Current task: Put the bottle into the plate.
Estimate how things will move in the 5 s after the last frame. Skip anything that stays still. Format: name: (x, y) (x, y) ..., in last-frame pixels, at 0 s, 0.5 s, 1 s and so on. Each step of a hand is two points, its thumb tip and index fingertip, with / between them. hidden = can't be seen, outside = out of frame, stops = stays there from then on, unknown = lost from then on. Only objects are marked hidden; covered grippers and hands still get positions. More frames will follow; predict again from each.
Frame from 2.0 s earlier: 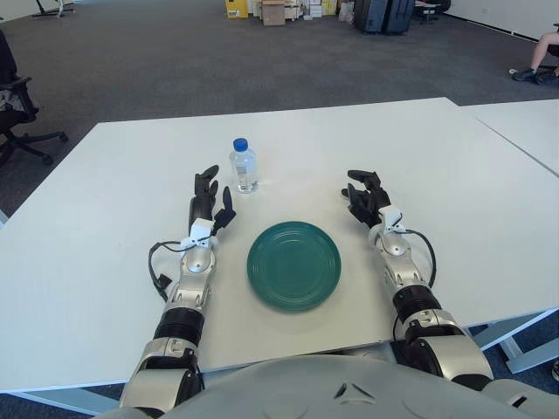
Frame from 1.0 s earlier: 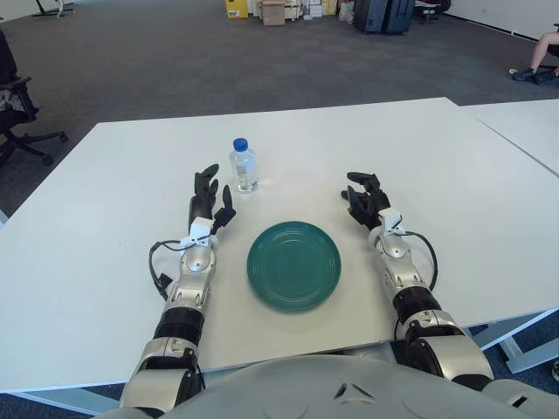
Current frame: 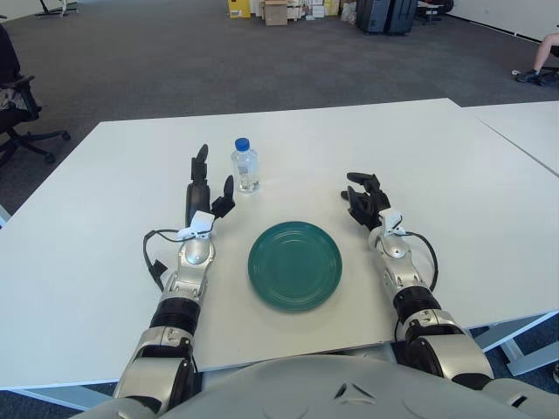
hand on the left: (231, 175)/(206, 145) (249, 169)/(205, 128) (260, 158)/(211, 112) (268, 154)/(222, 107) (272, 150)/(229, 115) (270, 142)/(223, 116) (265, 145)/(217, 123) (260, 148)/(211, 129) stops

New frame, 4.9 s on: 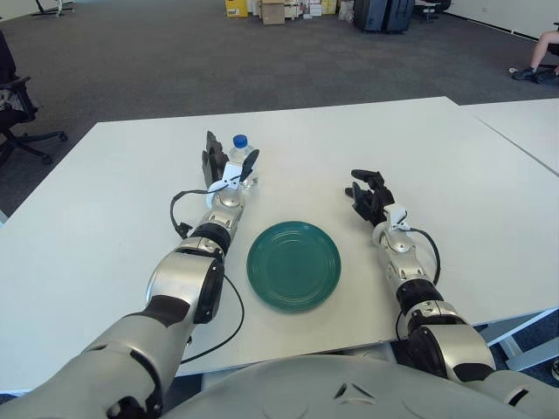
hand on the left: (258, 150)/(209, 132) (267, 156)/(224, 134) (272, 157)/(231, 134) (275, 158)/(235, 135) (274, 158)/(234, 135) (274, 157)/(232, 136) (275, 157)/(232, 137) (277, 156)/(234, 137) (278, 157)/(235, 137) stops

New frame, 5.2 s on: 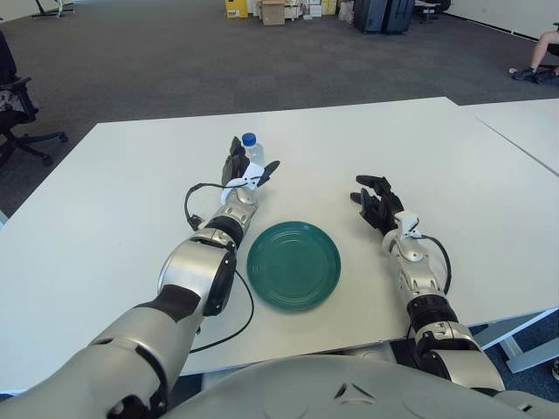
clear water bottle with blue cap: (252, 161) (256, 163) (259, 166) (260, 167) (260, 168) (260, 168) (258, 167) (254, 165) (251, 154) (249, 141) (248, 133)
hand on the left: (279, 161)/(236, 137) (272, 167)/(244, 152) (271, 169)/(250, 157) (270, 170)/(252, 157) (270, 170)/(252, 157) (269, 170)/(252, 157) (267, 170)/(250, 157) (264, 169)/(247, 156) (261, 157)/(244, 145) (260, 144)/(241, 132) (259, 135)/(240, 123)

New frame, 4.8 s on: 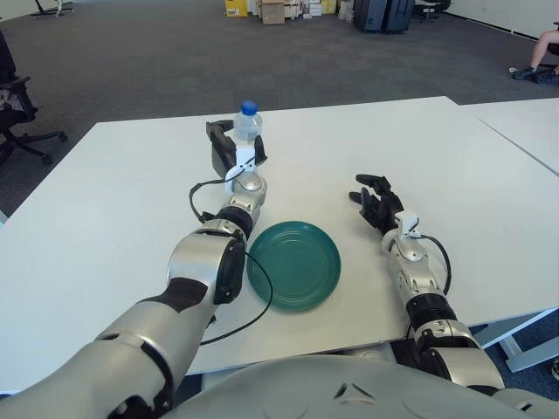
clear water bottle with blue cap: (247, 134) (248, 131) (250, 129) (253, 125) (263, 115) (273, 106) (281, 100) (285, 98) (287, 95) stops
hand on the left: (259, 135)/(239, 124) (260, 134)/(241, 122) (261, 132)/(242, 120) (264, 130)/(245, 116) (273, 123)/(253, 108) (282, 116)/(262, 98) (288, 112)/(269, 89) (290, 111)/(273, 87) (292, 110)/(275, 83) stops

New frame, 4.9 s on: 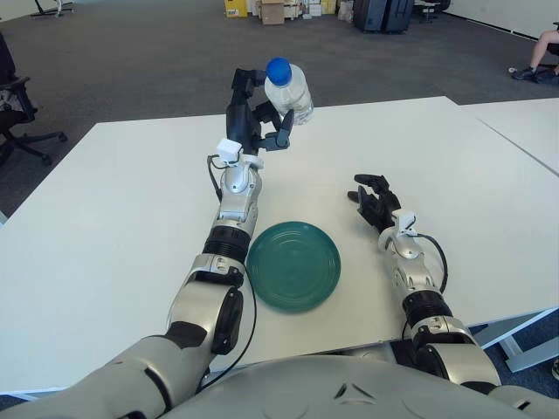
clear water bottle with blue cap: (289, 93) (296, 98) (298, 102) (299, 108) (299, 129) (300, 146) (299, 152) (299, 158) (299, 165) (299, 173) (304, 184)
hand on the left: (292, 110)/(272, 79) (296, 117)/(276, 81) (298, 121)/(279, 84) (299, 128)/(283, 89) (298, 150)/(289, 108) (299, 168)/(293, 127) (298, 174)/(292, 133) (296, 180)/(291, 138) (295, 187)/(291, 144) (295, 196)/(291, 152) (294, 205)/(290, 165)

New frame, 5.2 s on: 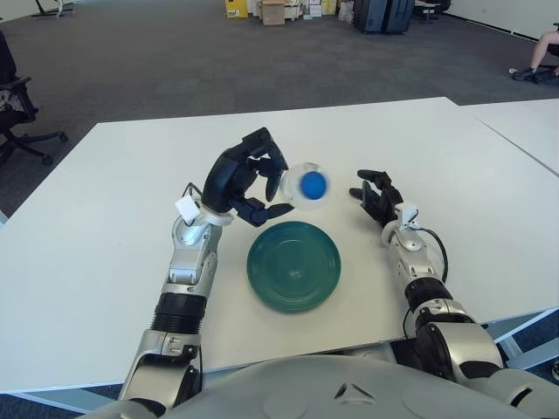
clear water bottle with blue cap: (306, 186) (341, 214) (360, 238) (345, 248) (328, 246) (336, 246) stops
green plate: (293, 265) (304, 242) (294, 240) (260, 251) (238, 274) (266, 286) (269, 299) (264, 302) stops
hand on the left: (293, 207)/(286, 169) (288, 197)/(274, 191) (285, 198)/(268, 199) (281, 198)/(264, 202) (278, 196)/(261, 203) (278, 195)/(261, 201) (277, 195)/(261, 201) (276, 194)/(260, 199) (272, 191)/(256, 197) (264, 182)/(249, 191) (239, 162)/(233, 163)

